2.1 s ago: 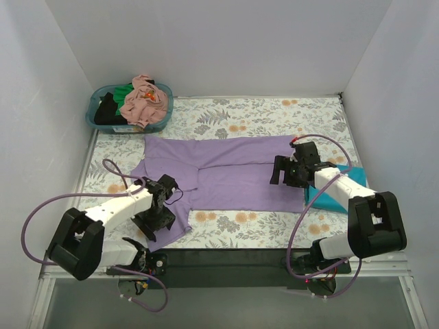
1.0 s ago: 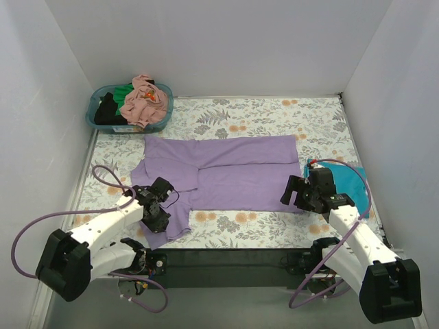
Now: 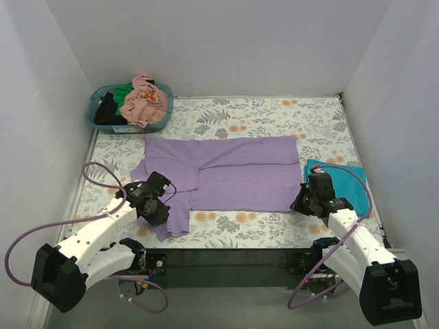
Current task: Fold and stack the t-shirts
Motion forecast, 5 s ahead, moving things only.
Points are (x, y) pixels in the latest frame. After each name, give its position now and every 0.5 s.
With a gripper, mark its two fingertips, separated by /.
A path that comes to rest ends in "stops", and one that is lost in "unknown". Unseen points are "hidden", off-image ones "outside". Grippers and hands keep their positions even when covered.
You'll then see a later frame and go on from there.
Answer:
purple t-shirt: (212, 179) (214, 176) (217, 170) (219, 164) stops
robot's left gripper: (164, 221)/(165, 220) (169, 201)/(170, 200) (164, 175)/(165, 174) (163, 157)/(164, 156) (164, 151)/(164, 150) (156, 151)/(169, 131) (177, 164)/(193, 147) (164, 147)/(180, 132) (159, 148)/(177, 134) (177, 163)/(195, 150) (165, 160)/(183, 147)
robot's right gripper: (292, 206)/(292, 206) (292, 195)/(292, 195) (290, 181)/(290, 181) (291, 171)/(291, 171) (289, 165)/(289, 165) (279, 153)/(300, 157) (266, 166)/(286, 168) (269, 171)/(290, 173) (272, 171)/(292, 174) stops

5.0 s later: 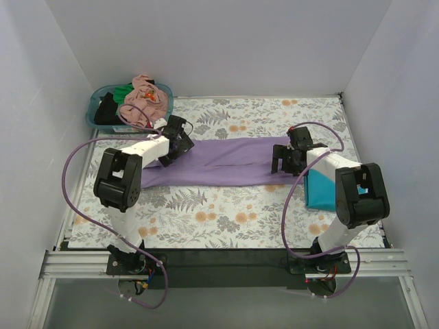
purple t-shirt: (219, 162) (220, 162) (221, 162) (222, 162) (227, 163) (239, 171) stops
robot's left gripper: (168, 162)/(186, 149) (152, 139)/(169, 125) (154, 148)/(171, 132) (169, 160)/(186, 146) (183, 150)/(200, 138) (219, 127)/(236, 118) (239, 120)/(251, 109) (240, 118)/(252, 108) (240, 101)/(258, 92) (205, 218)/(228, 212) (204, 230)/(219, 225)
robot's right gripper: (273, 172)/(294, 174) (277, 172)/(298, 175) (276, 172)/(296, 174) (269, 148)/(288, 149) (265, 174)/(285, 175) (241, 219)/(260, 217) (222, 236)/(239, 229) (215, 223)/(233, 216) (245, 216)/(266, 213) (256, 221)/(278, 220) (262, 231)/(281, 231)

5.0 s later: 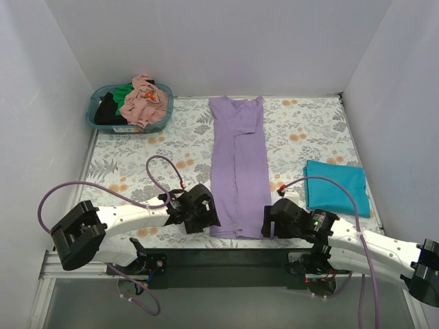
purple t-shirt: (241, 171) (241, 171) (241, 171) (239, 165) (239, 151) (239, 144) (239, 142) (239, 141) (239, 141) (239, 141) (238, 151)
robot's left gripper: (203, 230)/(220, 224) (212, 231)/(216, 230) (213, 233)/(214, 232) (217, 217)/(218, 217) (218, 178)/(219, 177) (219, 150)/(220, 149) (216, 144)/(218, 144) (206, 149)/(224, 138) (201, 185)/(218, 175) (210, 182)/(217, 178) (215, 180)/(216, 179)
robot's right gripper: (262, 231)/(282, 231) (264, 233)/(277, 233) (268, 236)/(268, 236) (265, 218)/(265, 218) (264, 177)/(264, 177) (264, 147)/(264, 147) (260, 139)/(260, 139) (250, 134)/(270, 135) (258, 175)/(277, 177) (260, 179)/(273, 181) (264, 178)/(264, 178)

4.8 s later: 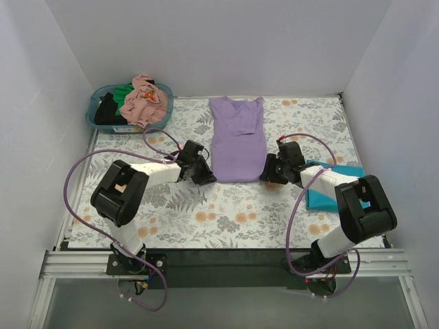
purple t-shirt: (239, 141) (237, 163) (236, 179) (236, 178) (236, 163) (237, 156) (234, 152) (234, 154) (234, 153) (240, 160) (258, 174)
robot's left gripper: (213, 181)/(216, 179) (215, 191)/(216, 190) (211, 233)/(213, 233) (219, 211)/(220, 210) (210, 168)/(211, 167) (204, 142)/(205, 141) (196, 135)/(205, 129) (187, 144)/(204, 130) (177, 183)/(195, 168) (172, 186)/(189, 171) (169, 191)/(186, 176)
robot's right gripper: (261, 178)/(270, 179) (267, 189)/(267, 189) (268, 226)/(268, 226) (271, 206)/(271, 206) (269, 164)/(269, 164) (264, 134)/(264, 134) (251, 122)/(257, 123) (249, 134)/(267, 134) (247, 151)/(261, 149) (251, 160)/(252, 160) (281, 181)/(283, 181)

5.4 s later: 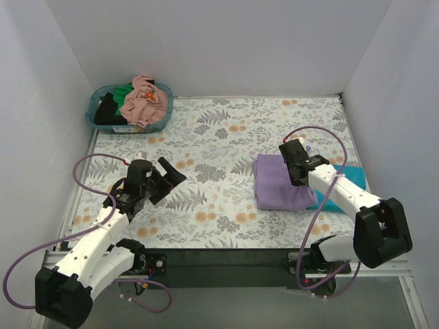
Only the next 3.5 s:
purple t-shirt: (283, 182) (306, 176) (319, 175) (326, 176) (331, 184) (333, 185) stops
robot's left gripper: (169, 191)/(186, 177) (168, 190)/(185, 175) (168, 190)/(185, 176) (167, 190)/(185, 176) (167, 190)/(185, 176) (165, 191)/(183, 176) (162, 185)/(179, 169) (161, 179)/(178, 162)
robot's right gripper: (303, 180)/(305, 180) (319, 167)/(320, 166) (330, 161)/(331, 161) (344, 164)/(346, 163) (346, 186)/(371, 183) (331, 169)/(356, 174) (262, 193)/(282, 190) (262, 186)/(280, 185)

